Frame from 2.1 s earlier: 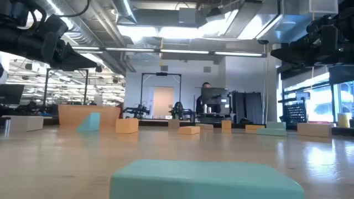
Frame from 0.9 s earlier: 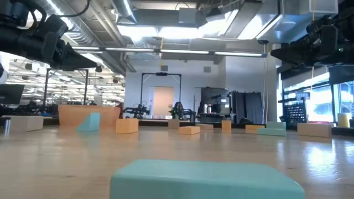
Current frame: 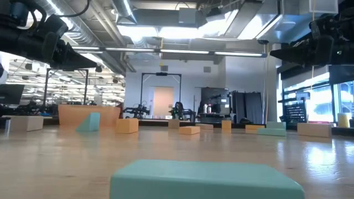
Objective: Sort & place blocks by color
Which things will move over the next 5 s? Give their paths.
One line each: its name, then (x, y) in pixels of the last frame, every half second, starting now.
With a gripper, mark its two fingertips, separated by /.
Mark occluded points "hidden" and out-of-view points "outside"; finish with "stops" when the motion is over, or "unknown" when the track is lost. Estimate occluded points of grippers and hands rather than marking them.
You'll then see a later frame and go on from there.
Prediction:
brown rectangular block: (314, 130) (314, 130) (314, 130) (314, 130) (314, 130) (314, 130) (314, 130) (314, 129) (310, 127) (307, 125) (306, 96)
robot's right gripper: (270, 54)/(270, 54) (271, 48)/(271, 48) (278, 48)/(278, 48) (295, 57)/(295, 57) (296, 70)/(300, 73) (295, 88)/(302, 92) (302, 106)/(309, 107) (308, 118)/(316, 118) (304, 134)/(311, 133) (306, 134)/(310, 133) (287, 101)/(289, 100)

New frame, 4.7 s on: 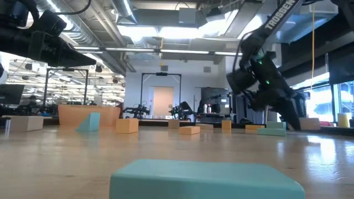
brown rectangular block: (306, 124) (307, 78) (307, 32) (308, 4) hidden hidden hidden hidden hidden hidden hidden
robot's left gripper: (95, 63)/(95, 63) (95, 59)/(95, 59) (106, 49)/(106, 49) (122, 35)/(122, 35) (129, 26)/(129, 26) (130, 26)/(130, 26) (130, 26)/(130, 26) (130, 26)/(130, 26) (129, 26)/(129, 26) (118, 32)/(118, 32) (117, 33)/(117, 33)
robot's right gripper: (299, 127)/(302, 126) (270, 84)/(272, 84) (265, 36)/(271, 39) outside outside outside outside outside (281, 43)/(290, 50) (257, 49)/(265, 52) (257, 49)/(265, 51)

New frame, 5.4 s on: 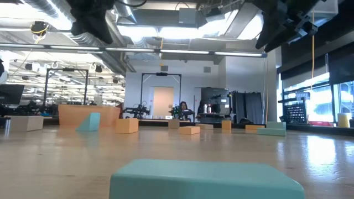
robot's left gripper: (111, 43)/(111, 43) (103, 49)/(106, 44) (97, 65)/(96, 61) (96, 90)/(87, 90) (99, 102)/(91, 102) (101, 103)/(93, 102) (101, 113)/(93, 112) (100, 115)/(91, 114) (95, 112)/(83, 110) (94, 112)/(80, 110) (98, 112)/(83, 111)

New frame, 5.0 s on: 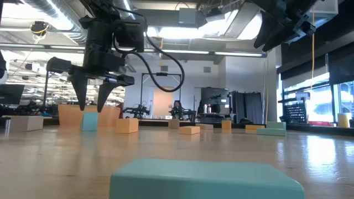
teal triangular block: (89, 122) (87, 122) (84, 121) (77, 119) (87, 111) (97, 102) (90, 77) (79, 56) hidden hidden hidden
robot's left gripper: (98, 112)/(83, 111) (97, 114)/(82, 112) (94, 114)/(79, 112) (82, 128)/(66, 126) (82, 131)/(70, 131) (100, 119)/(89, 119) (108, 83)/(102, 80) (37, 43)/(23, 31) outside outside outside
robot's right gripper: (255, 48)/(263, 51) (255, 48)/(263, 51) (255, 48)/(263, 51) (255, 48)/(263, 51) (255, 48)/(263, 51) (258, 51)/(265, 54) (246, 28)/(246, 37) (240, 11)/(236, 24) outside/(233, 9) outside/(223, 8) outside/(223, 9)

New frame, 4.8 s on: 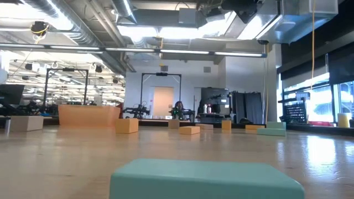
teal rectangular block: (272, 132) (272, 132) (272, 132) (272, 132) (272, 132) (272, 132) (271, 129) (264, 124) (229, 97) (186, 36) (175, 22)
robot's left gripper: outside outside outside (48, 57)/(41, 49) (42, 58)/(33, 50) (38, 58)/(29, 49) (39, 58)/(29, 48) (39, 58)/(29, 48) (74, 55)/(69, 50) (111, 30)/(112, 23) (145, 5)/outside
robot's right gripper: outside/(223, 8) outside/(225, 10) (250, 44)/(253, 54) (271, 84)/(275, 87) (280, 119)/(280, 119) (276, 129)/(277, 128) (279, 137)/(278, 136) (277, 137)/(277, 136) (238, 109)/(237, 110) (188, 46)/(188, 48) (176, 32)/(175, 34)

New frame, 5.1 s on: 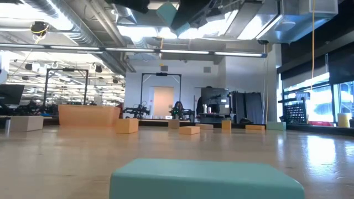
teal rectangular block: (173, 19) (171, 16) (170, 15) (169, 15) (157, 24) (112, 12) hidden hidden hidden hidden hidden
robot's left gripper: (148, 10)/(148, 4) (163, 7)/outside (165, 12)/(164, 3) (164, 8)/(163, 6) (156, 16)/(156, 14) (106, 4)/(104, 1) outside outside outside outside outside
robot's right gripper: (175, 30)/(175, 33) (172, 28)/(172, 30) (171, 27)/(171, 29) (171, 27)/(171, 30) (174, 28)/(174, 34) (191, 3)/(189, 12) outside outside outside outside (215, 9)/(215, 15)

